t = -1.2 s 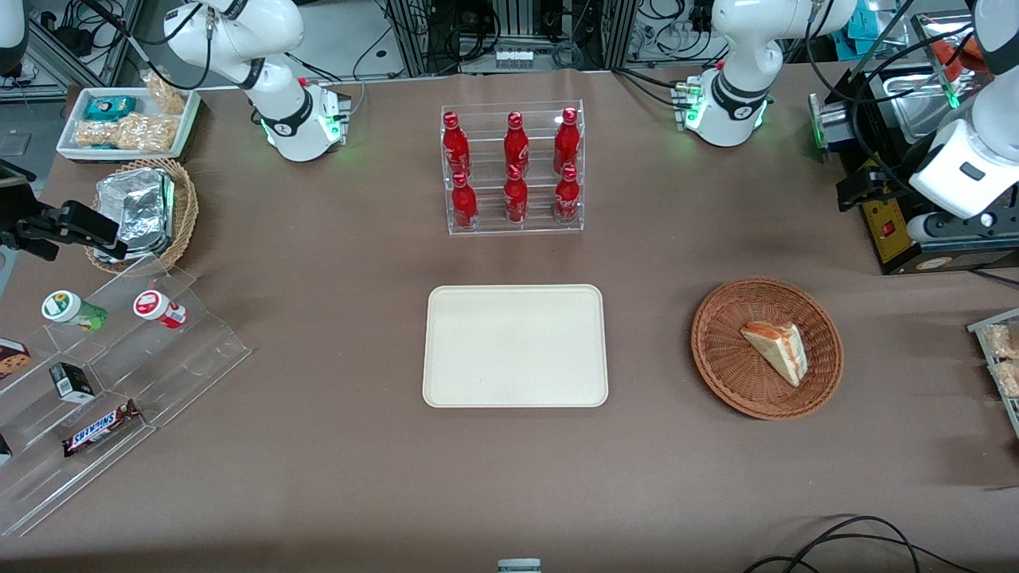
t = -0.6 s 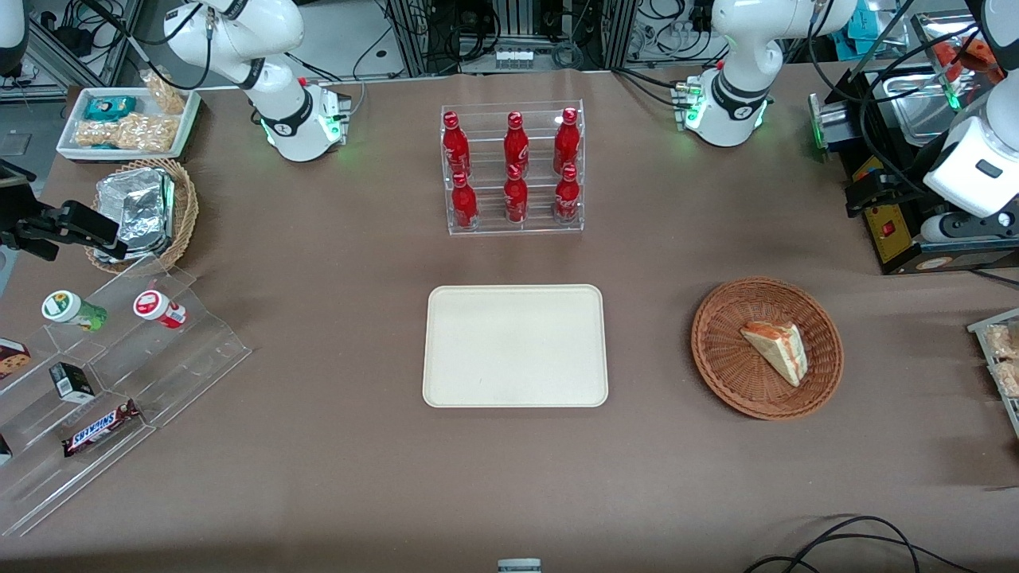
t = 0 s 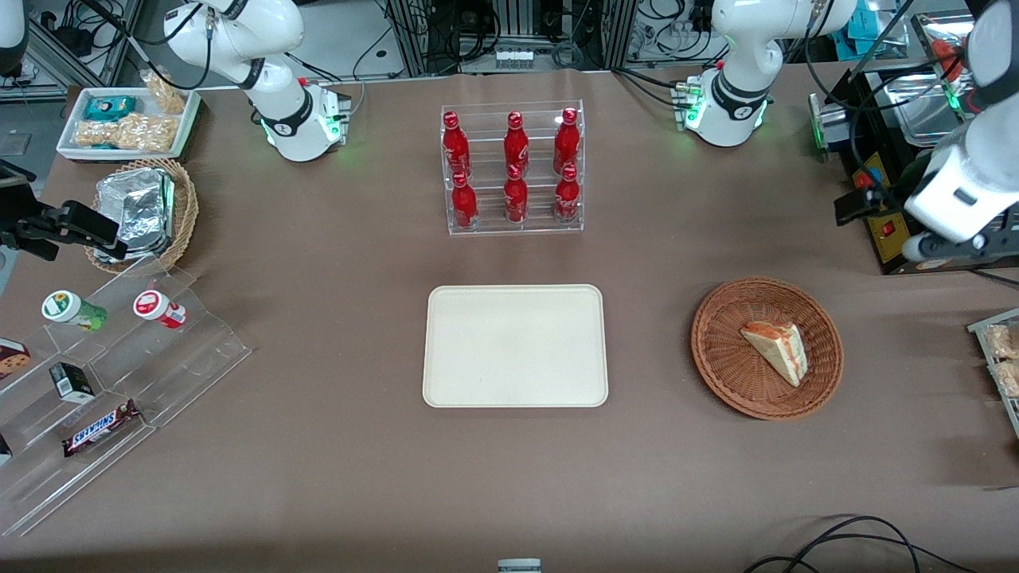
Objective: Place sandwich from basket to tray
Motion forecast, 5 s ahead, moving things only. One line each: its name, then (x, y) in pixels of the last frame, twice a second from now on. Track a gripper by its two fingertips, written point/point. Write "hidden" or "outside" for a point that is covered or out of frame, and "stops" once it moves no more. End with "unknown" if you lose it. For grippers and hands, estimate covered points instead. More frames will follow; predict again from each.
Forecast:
triangular sandwich: (777, 349) (777, 349) (777, 349) (777, 349) (777, 348) (775, 337) (684, 325) (584, 328) (517, 336) (511, 345) (511, 349)
gripper: (841, 222)/(903, 216) (813, 292)/(864, 284) (802, 328)/(836, 297) (788, 355)/(810, 318) (773, 354)/(791, 320) (775, 334)/(784, 319) (689, 312)/(697, 306) (569, 318)/(575, 316) (514, 313)/(521, 312) (511, 330)/(520, 329) (500, 317)/(536, 311)

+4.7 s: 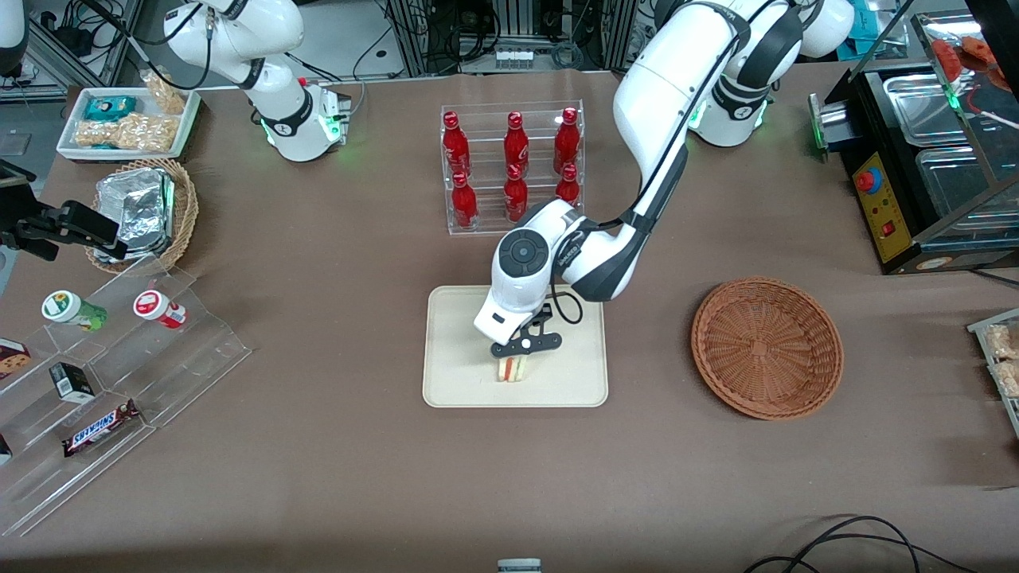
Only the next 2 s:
gripper: (508, 332)/(522, 329) (518, 287)/(567, 278) (606, 292)/(656, 270) (712, 275)/(765, 254) (765, 222)/(823, 206)

